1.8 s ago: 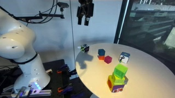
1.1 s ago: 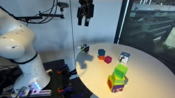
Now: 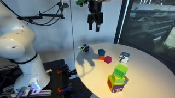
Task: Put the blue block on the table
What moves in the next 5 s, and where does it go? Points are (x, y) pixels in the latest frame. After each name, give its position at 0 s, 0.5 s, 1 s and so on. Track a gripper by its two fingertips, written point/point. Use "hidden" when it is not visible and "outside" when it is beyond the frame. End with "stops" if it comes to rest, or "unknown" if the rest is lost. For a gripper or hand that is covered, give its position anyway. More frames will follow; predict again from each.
gripper: (97, 32)/(91, 30) (101, 33)/(96, 31) (101, 38)/(96, 36) (100, 43)/(96, 40) (101, 43)/(96, 40) (100, 44)/(96, 41) (102, 47)/(97, 44) (101, 49)/(98, 46) (103, 51)/(100, 47) (103, 52)/(100, 48) (103, 53)/(100, 50)

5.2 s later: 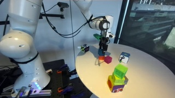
blue block: (101, 52) (102, 52) (105, 51) (107, 50) (106, 50) (102, 50) (98, 50) (96, 52) stops
gripper: (103, 54)/(100, 50) (103, 53)/(101, 51) (106, 52)/(104, 50) (108, 52)/(107, 50) (106, 52)/(105, 50) (103, 50)/(101, 48) (99, 51)/(97, 49) (97, 53)/(96, 52) (98, 55)/(95, 52) (100, 51)/(97, 48) (99, 50)/(96, 47)

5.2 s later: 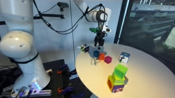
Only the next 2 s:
gripper: (99, 50)/(95, 47) (96, 47)/(92, 44) (93, 44)/(90, 41) (93, 41)/(90, 38) (93, 37)/(89, 34)

